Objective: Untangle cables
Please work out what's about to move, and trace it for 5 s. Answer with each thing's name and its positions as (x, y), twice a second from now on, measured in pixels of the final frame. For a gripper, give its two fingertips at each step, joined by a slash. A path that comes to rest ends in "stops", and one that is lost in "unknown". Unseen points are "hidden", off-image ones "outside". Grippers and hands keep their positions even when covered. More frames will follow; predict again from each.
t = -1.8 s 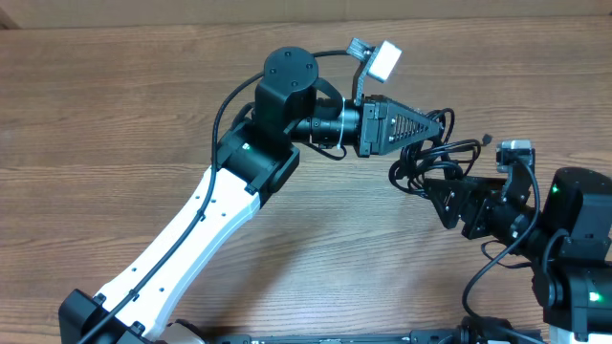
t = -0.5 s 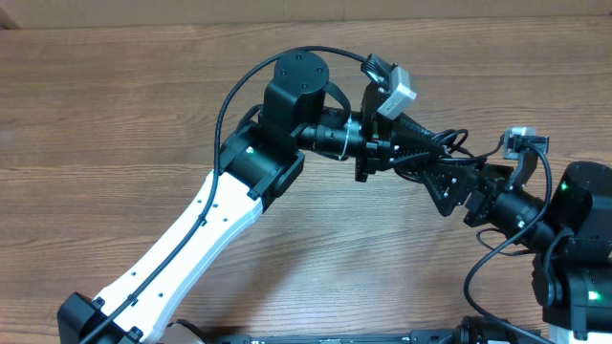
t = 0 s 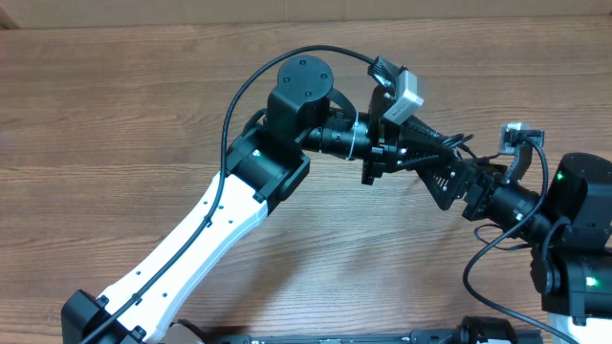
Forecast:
tangled black cable bundle: (451, 156) (457, 153) (447, 151) (415, 146) (382, 141) (371, 141) (407, 184) (413, 171) (436, 159) (426, 173) (422, 179)
robot's left gripper: (452, 152)/(453, 153) (466, 149)/(467, 149) (448, 134)/(448, 135) (405, 104)/(405, 104) (385, 113)/(385, 113) (369, 121)/(369, 121) (411, 174)/(410, 175) (421, 134)/(408, 191) (393, 110)/(394, 157) (410, 118)/(427, 168) (409, 122)/(421, 153)
robot's right gripper: (417, 164)/(447, 165) (418, 164)/(446, 167) (413, 173)/(439, 172) (401, 196)/(424, 174) (402, 190)/(421, 154) (404, 180)/(432, 141) (406, 183)/(421, 152) (413, 171)/(414, 170) (438, 151)/(438, 151) (427, 167)/(427, 167) (422, 175)/(422, 175)

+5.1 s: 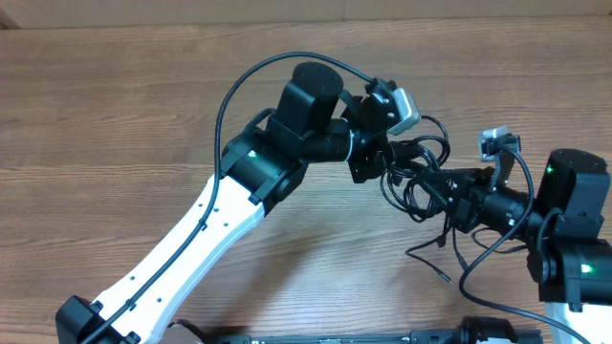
tangled black cable bundle: (421, 180) (421, 182) (424, 186) (424, 189) (423, 189) (423, 191) (424, 198) (422, 201) stops
robot's left gripper: (414, 129)/(422, 151) (427, 137)/(427, 137) (440, 128)/(440, 128) (390, 99)/(422, 136) (425, 152)/(409, 214) (431, 157)/(431, 218) (431, 149)/(435, 204) (433, 170)/(433, 172) (465, 153)/(465, 153) (398, 97)/(419, 125) (400, 126)/(407, 169)
robot's right gripper: (421, 176)/(421, 176) (420, 182)/(421, 181) (423, 184)/(423, 184) (424, 185)/(424, 185) (424, 184)/(424, 184) (422, 185)/(422, 185) (421, 189)/(421, 189) (420, 190)/(420, 190) (424, 189)/(424, 189) stops

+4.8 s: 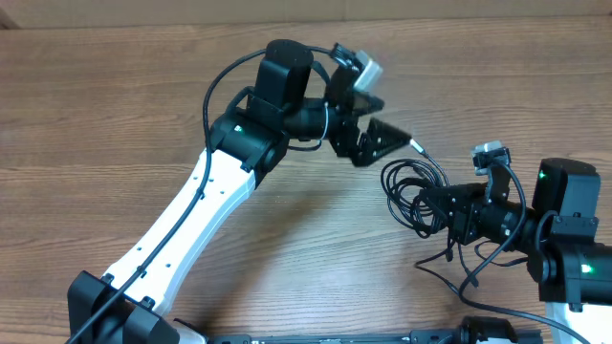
tangled black cable bundle: (420, 200) (416, 197) (411, 195) (407, 192) (410, 176) (414, 170) (419, 167) (424, 165) (426, 161) (425, 157) (425, 152)
robot's left gripper: (384, 107)/(410, 137) (392, 141)/(399, 183) (390, 143)/(398, 185) (396, 165)/(396, 166) (406, 157)/(406, 157) (419, 157)/(419, 158) (410, 155)/(410, 155) stops
robot's right gripper: (424, 193)/(424, 193) (420, 192)/(420, 192) (415, 185)/(415, 185) (415, 185)/(415, 185) (408, 190)/(439, 180) (419, 181)/(459, 177) (427, 175)/(470, 180) (435, 171)/(481, 176) (440, 169)/(487, 177) (465, 150)/(518, 161) (494, 140)/(551, 156)

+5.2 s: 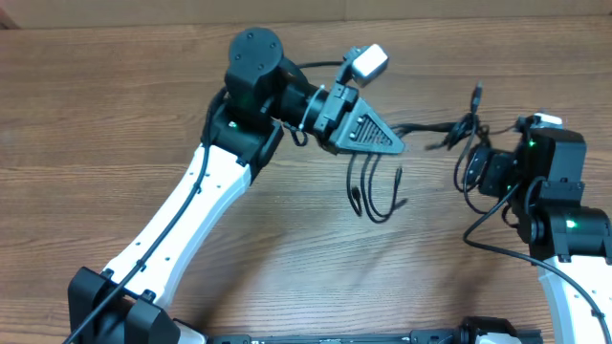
tangled black cable bundle: (425, 150) (393, 139) (382, 131) (373, 138) (367, 148) (364, 154) (365, 160) (380, 173) (389, 183) (395, 184) (386, 187)
robot's left gripper: (400, 148)/(400, 148) (361, 114)/(361, 114) (341, 99)/(341, 99) (327, 106)/(327, 106) (330, 95)/(330, 95) (338, 120)/(338, 120) (346, 129)/(346, 129) (379, 150)/(379, 150) (378, 115)/(380, 151) (361, 124)/(384, 170) (381, 160)/(379, 217)
robot's right gripper: (470, 154)/(523, 166) (411, 172)/(448, 171) (461, 160)/(504, 186) (472, 164)/(514, 195) (406, 214)/(442, 216) (437, 159)/(482, 168) (415, 152)/(454, 141) (406, 163)/(422, 141) (414, 162)/(414, 162) (418, 169)/(418, 169) (401, 171)/(401, 171)

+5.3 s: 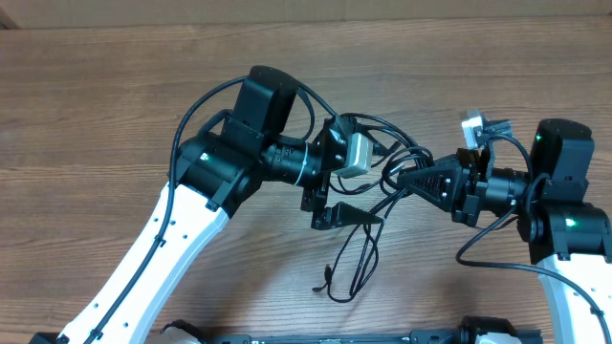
tangled black cable bundle: (381, 189) (381, 189) (381, 199) (389, 187) (389, 182) (388, 183) (384, 177) (378, 169) (379, 174) (387, 183) (386, 177)
robot's left gripper: (387, 156)/(381, 219) (391, 148)/(388, 210) (402, 182)/(402, 183) (404, 168)/(404, 169) (399, 155)/(399, 156) (399, 159)/(399, 160) (386, 137)/(386, 138) (372, 138)/(373, 138) (374, 140)/(374, 140) (389, 157)/(389, 157) (366, 134)/(366, 133)
robot's right gripper: (400, 177)/(400, 177) (400, 179)/(400, 179) (400, 181)/(400, 181) (399, 184)/(402, 178) (402, 175)/(408, 168) (405, 162)/(405, 161) (405, 164)/(405, 164) (404, 163)/(404, 163) (401, 173)/(418, 159) (407, 165)/(407, 165) (405, 175)/(405, 175)

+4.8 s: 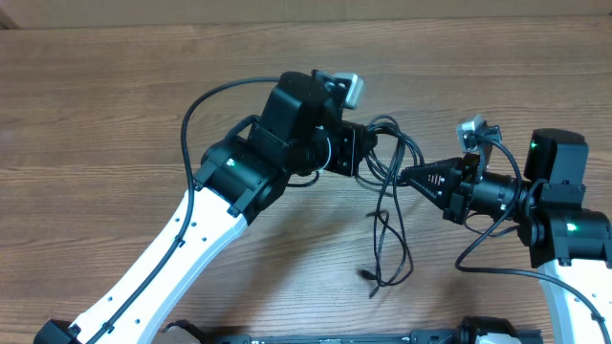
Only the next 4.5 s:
tangled black cable bundle: (389, 178) (381, 177) (385, 184) (390, 191) (379, 170) (384, 178) (389, 185) (389, 188) (370, 173) (360, 153)
robot's left gripper: (372, 137)/(372, 137) (350, 125)/(350, 125) (370, 156)/(370, 156) (377, 160)/(378, 160) (337, 125)/(337, 125) (356, 148)/(356, 148) (377, 169)/(377, 169) (374, 152)/(375, 152) (312, 130)/(312, 129) (326, 115)/(326, 115)
robot's right gripper: (405, 174)/(405, 174) (401, 183)/(411, 173) (400, 182)/(418, 162) (409, 172)/(409, 171) (407, 177)/(410, 173) (399, 188)/(419, 166) (397, 197)/(420, 167) (410, 187)/(411, 186) (411, 183)/(411, 183) (423, 177)/(429, 176)

